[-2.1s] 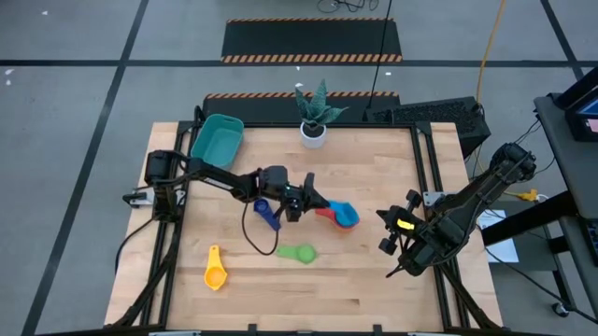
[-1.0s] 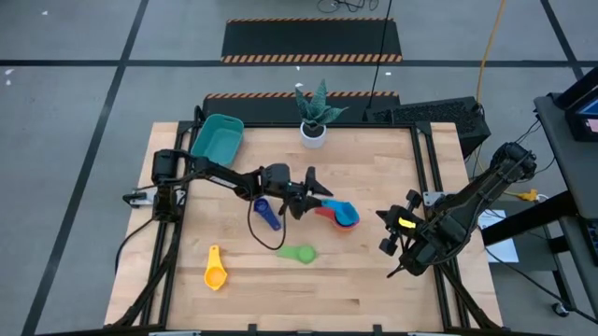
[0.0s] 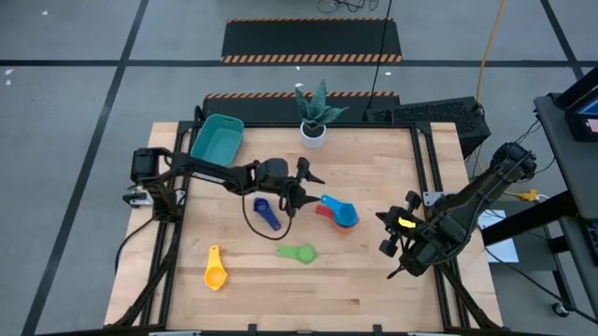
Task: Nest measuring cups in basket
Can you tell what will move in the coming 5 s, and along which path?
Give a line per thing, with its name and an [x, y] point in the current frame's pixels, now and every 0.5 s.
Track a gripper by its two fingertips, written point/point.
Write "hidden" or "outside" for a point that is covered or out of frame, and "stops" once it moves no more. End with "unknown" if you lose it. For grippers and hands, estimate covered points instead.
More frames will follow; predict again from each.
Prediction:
robot's left gripper: [325, 184]/[320, 199] [321, 186]/[317, 200] [322, 181]/[321, 196] [323, 192]/[319, 215] [324, 198]/[320, 217] [324, 203]/[323, 218] [326, 211]/[325, 220] [321, 207]/[321, 224] [283, 230]/[279, 246] [236, 230]/[228, 241] [218, 238]/[205, 243]
robot's right gripper: [376, 213]/[376, 213] [376, 213]/[376, 213] [375, 214]/[375, 214] [375, 216]/[375, 216] [375, 216]/[375, 216] [376, 219]/[376, 219] [376, 219]/[376, 219] [375, 219]/[375, 219] [373, 222]/[373, 222] [369, 225]/[369, 225] [363, 233]/[363, 233]

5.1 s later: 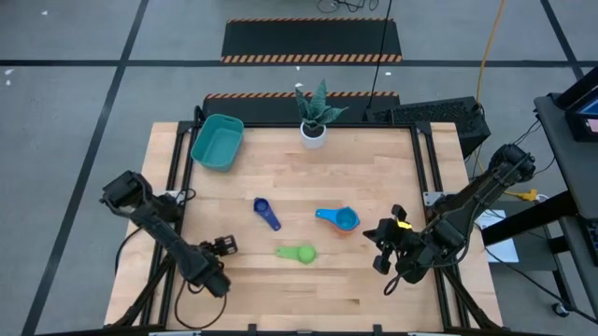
yellow measuring cup: hidden [216, 270] [234, 267] [256, 263] [280, 254] [306, 236] [332, 218] [342, 214] stops
robot's left gripper: [218, 242]/[205, 246] [223, 258]/[207, 263] [222, 257]/[214, 264] [240, 259]/[234, 267] [281, 239]/[277, 248] [323, 197]/[323, 207] [346, 209]/[346, 219] [342, 212]/[342, 222] [339, 211]/[338, 220] [338, 209]/[337, 220] [337, 205]/[336, 220]
robot's right gripper: [363, 233]/[363, 233] [363, 233]/[363, 233] [363, 235]/[363, 235] [363, 235]/[363, 235] [366, 244]/[366, 244] [383, 262]/[383, 262] [387, 266]/[387, 266] [385, 262]/[385, 262] stops

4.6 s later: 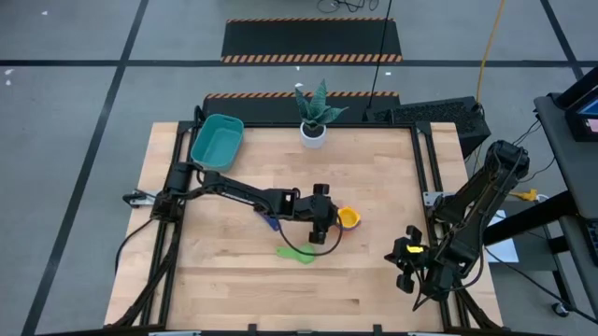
green measuring cup: [298, 253] [298, 253] [298, 253] [298, 253] [298, 253] [298, 253] [298, 253] [298, 253] [300, 253] [317, 248] [330, 233]
robot's left gripper: [337, 208]/[336, 220] [337, 205]/[336, 220] [333, 204]/[333, 220] [299, 208]/[299, 220] [281, 224]/[280, 234] [275, 245]/[268, 254] [280, 251]/[272, 255] [282, 250]/[273, 252] [284, 252]/[280, 253] [299, 250]/[299, 250] [311, 232]/[311, 233]
robot's right gripper: [385, 258]/[385, 258] [385, 258]/[385, 258] [385, 258]/[385, 258] [383, 258]/[383, 258] [379, 251]/[379, 251] [374, 244]/[374, 244] [369, 235]/[369, 235] [367, 232]/[367, 232] [367, 232]/[367, 232] [366, 229]/[366, 229] [365, 221]/[365, 221]

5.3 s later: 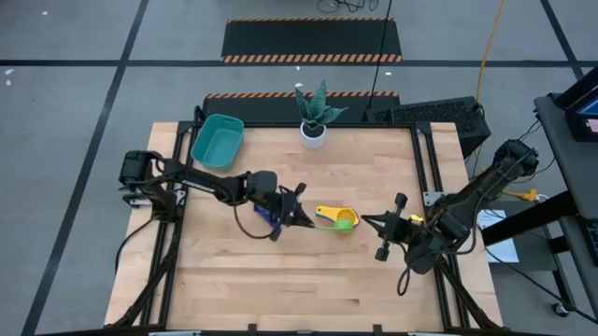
robot's left gripper: [314, 227]/[313, 228] [322, 216]/[322, 216] [322, 217]/[322, 218] [323, 216]/[322, 217] [322, 206]/[322, 207] [322, 203]/[322, 208] [325, 203]/[324, 215] [325, 202]/[325, 222] [320, 201]/[322, 222] [320, 202]/[321, 218] [322, 207]/[321, 222]

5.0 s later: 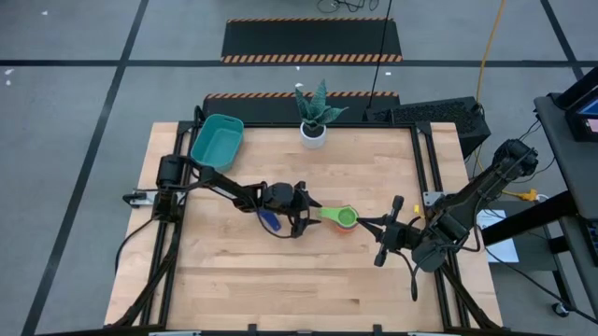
dark blue measuring cup: [266, 212] [266, 212] hidden hidden hidden [258, 211] [256, 210] [257, 209] [265, 209] [274, 208] [287, 207]
robot's left gripper: [322, 207]/[321, 222] [318, 204]/[318, 218] [296, 213]/[295, 228] [278, 217]/[276, 232] [277, 219]/[275, 234] [254, 230]/[253, 245] [246, 210]/[253, 224] [245, 210]/[253, 222] [246, 207]/[256, 220] [259, 210]/[263, 217] [281, 206]/[284, 214]
robot's right gripper: [357, 219]/[357, 219] [357, 219]/[357, 219] [356, 223]/[356, 223] [356, 223]/[356, 223] [353, 230]/[353, 230] [353, 241]/[353, 241] stops

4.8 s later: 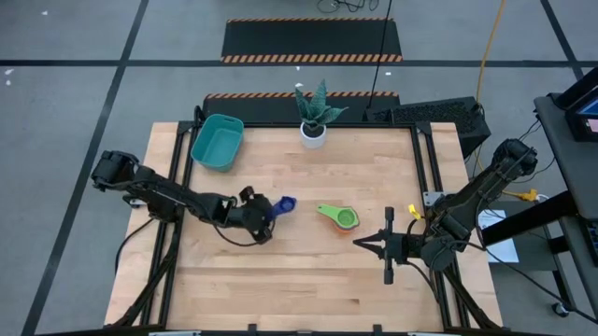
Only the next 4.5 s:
red measuring cup: [341, 220] [341, 220] [341, 220] [341, 220] [340, 220] [329, 218] [323, 217] stops
light blue measuring cup: [340, 217] [340, 217] [340, 217] [340, 217] [339, 217] [328, 215] [322, 215] stops
yellow measuring cup: [340, 216] [340, 216] [340, 216] [340, 216] [339, 216] [328, 214] [322, 214] stops
green measuring cup: [339, 215] [339, 215] [339, 215] [339, 215] [338, 214] [327, 213] [321, 213] stops
dark blue measuring cup: [280, 208] [298, 204] [302, 203] [304, 207] [305, 210] [308, 213] [312, 214] [317, 214] stops
robot's left gripper: [272, 208]/[275, 217] [290, 202]/[293, 212] [295, 201]/[297, 211] [297, 206]/[298, 216] [298, 208]/[298, 218] [299, 208]/[299, 219] [307, 215]/[307, 226] [312, 212]/[311, 221] [316, 212]/[314, 221] [315, 208]/[313, 218]
robot's right gripper: [353, 241]/[353, 241] [363, 248]/[363, 248] [364, 237]/[364, 237] [365, 230]/[365, 230] [358, 224]/[358, 224] [346, 218]/[346, 218] [342, 217]/[342, 217] [352, 212]/[352, 212] [358, 212]/[358, 212] [360, 211]/[360, 211]

